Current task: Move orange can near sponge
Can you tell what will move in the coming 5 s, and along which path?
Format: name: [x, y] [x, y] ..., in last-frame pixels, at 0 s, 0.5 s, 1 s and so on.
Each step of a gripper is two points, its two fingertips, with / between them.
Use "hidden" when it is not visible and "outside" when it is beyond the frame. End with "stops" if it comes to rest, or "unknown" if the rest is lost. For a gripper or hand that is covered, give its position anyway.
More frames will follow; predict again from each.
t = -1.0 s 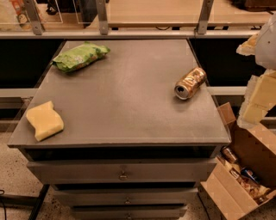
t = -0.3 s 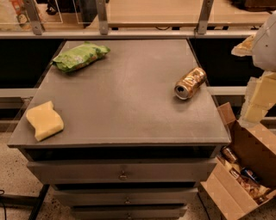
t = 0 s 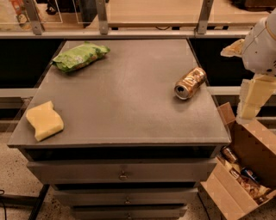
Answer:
orange soda can: [190, 83] [190, 83] [190, 83] [190, 83] [190, 83] [189, 83] [187, 83] [185, 83] [183, 85] [180, 84] [162, 80]
robot gripper with yellow fingers: [221, 54]/[241, 122] [204, 52]/[231, 115] [191, 48]/[222, 106] [183, 47]/[215, 99] [178, 51]/[211, 98] [176, 57]/[206, 97] [178, 66]/[199, 93] [179, 73]/[194, 90] [176, 74]/[192, 92] [173, 73]/[188, 91] [155, 68]/[171, 88]

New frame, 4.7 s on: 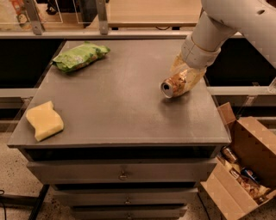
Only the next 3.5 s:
orange soda can: [177, 83] [155, 78] [123, 86] [92, 99] [74, 110] [67, 113] [64, 113] [62, 113]
yellow sponge: [45, 121] [45, 121] [45, 121] [45, 121] [45, 121] [44, 121] [41, 122] [39, 122]
robot gripper with yellow fingers: [171, 71]/[186, 91] [147, 66]/[164, 87] [112, 75]/[134, 93] [79, 91]/[105, 104] [59, 104]/[88, 112] [51, 108]/[81, 113] [47, 109]/[78, 114] [45, 109]/[76, 113]

